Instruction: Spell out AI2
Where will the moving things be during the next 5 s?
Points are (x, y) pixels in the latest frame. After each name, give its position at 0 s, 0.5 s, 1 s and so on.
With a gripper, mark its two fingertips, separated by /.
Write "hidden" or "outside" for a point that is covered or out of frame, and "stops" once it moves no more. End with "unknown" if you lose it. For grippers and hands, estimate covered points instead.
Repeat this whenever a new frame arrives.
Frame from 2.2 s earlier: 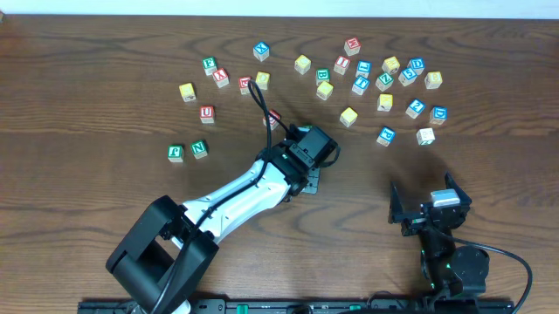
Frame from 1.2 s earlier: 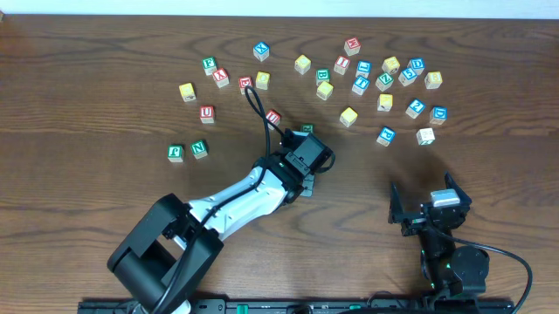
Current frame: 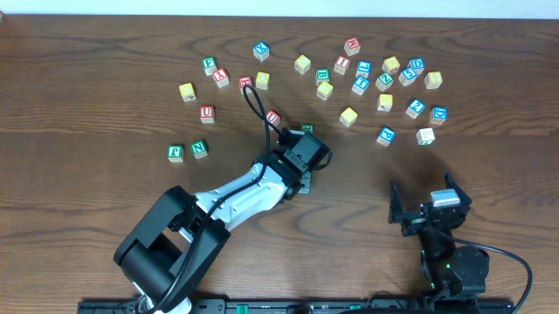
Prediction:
robot's left gripper: (281, 172)/(296, 174) (281, 171)/(296, 174) (281, 160)/(301, 165) (255, 120)/(296, 130) (174, 122)/(218, 127) (147, 128)/(184, 125) (149, 125)/(189, 123) stops
robot's right gripper: (393, 182)/(442, 174) (393, 182)/(442, 174) (393, 182)/(442, 174) (393, 182)/(442, 174) (394, 181)/(443, 173) (395, 178)/(445, 167) (394, 100)/(443, 89) (394, 88)/(438, 97) (406, 91)/(445, 109) (410, 98)/(444, 119) (401, 99)/(433, 120)

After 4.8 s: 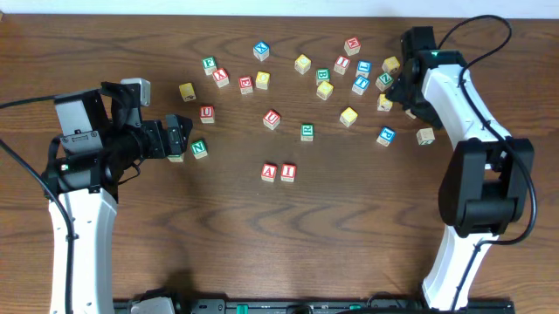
robot's right gripper: (402, 99)/(435, 119) (400, 95)/(432, 116) (401, 87)/(433, 108) (399, 92)/(429, 109) (397, 93)/(426, 112) (400, 93)/(426, 114) (406, 93)/(429, 112) (403, 97)/(426, 116) (404, 98)/(424, 115) (405, 99)/(422, 113) (406, 101)/(420, 112)

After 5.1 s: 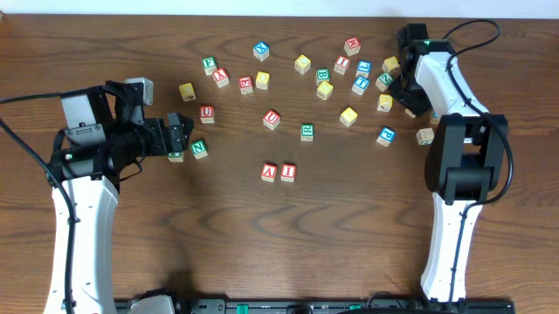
blue number 2 block: (415, 108) (411, 106) (404, 92) (397, 79) (390, 65) hidden hidden hidden hidden hidden hidden
robot's right gripper: (406, 101)/(420, 111) (409, 103)/(417, 109) (412, 98)/(418, 103) (409, 72)/(416, 76) (386, 56)/(395, 58) (358, 65)/(369, 65) (357, 69)/(368, 69) (338, 79)/(348, 80) (344, 138)/(353, 140) (321, 171)/(330, 172) (322, 178)/(331, 179)

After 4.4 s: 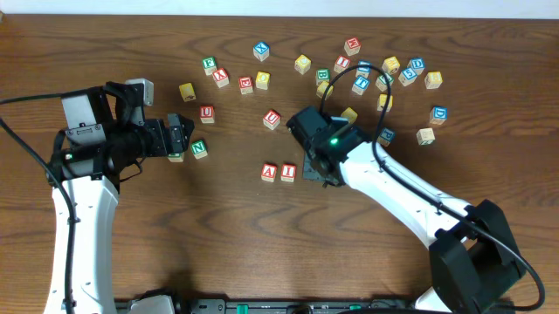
robot's right gripper: (322, 168)/(331, 169) (323, 177)/(331, 179) (311, 178)/(319, 179) (307, 177)/(315, 178) (303, 171)/(311, 171) (303, 171)/(311, 171) (305, 172)/(313, 172) (303, 173)/(315, 174) stops

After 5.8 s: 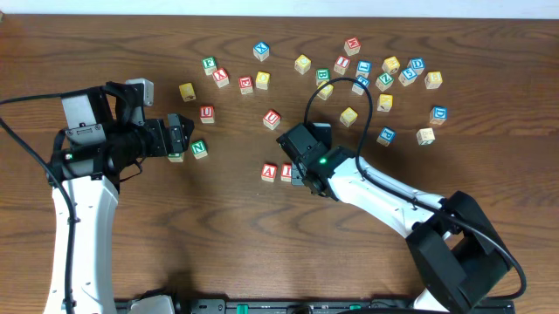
robot's right gripper: (304, 167)/(320, 168) (322, 161)/(340, 162) (329, 176)/(344, 178) (323, 180)/(338, 182) (321, 175)/(336, 178) (319, 171)/(333, 173) (318, 172)/(332, 174) (315, 170)/(329, 172) (312, 169)/(325, 170) (310, 169)/(324, 170) (307, 166)/(321, 167)

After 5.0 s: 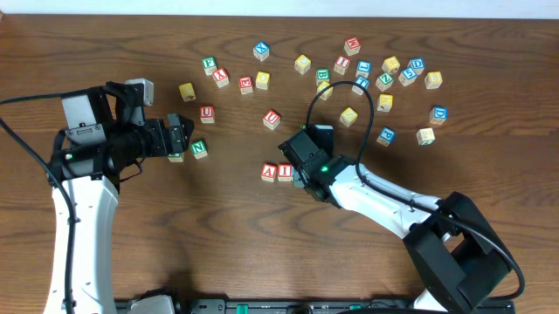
robot's left gripper: (152, 127)/(191, 125) (152, 127)/(191, 125) (152, 127)/(191, 125) (151, 124)/(190, 122) (150, 123)/(190, 121) (197, 155)/(207, 156) (237, 186)/(238, 186) (259, 192)/(260, 192) (260, 196)/(261, 197) (266, 183)/(267, 183) (267, 181)/(269, 182)
robot's right gripper: (307, 166)/(321, 167) (305, 165)/(319, 165) (310, 160)/(327, 160) (342, 142)/(355, 145) (330, 141)/(351, 143) (324, 132)/(367, 132) (326, 133)/(369, 132) (328, 134)/(371, 135) (337, 133)/(379, 136) stops

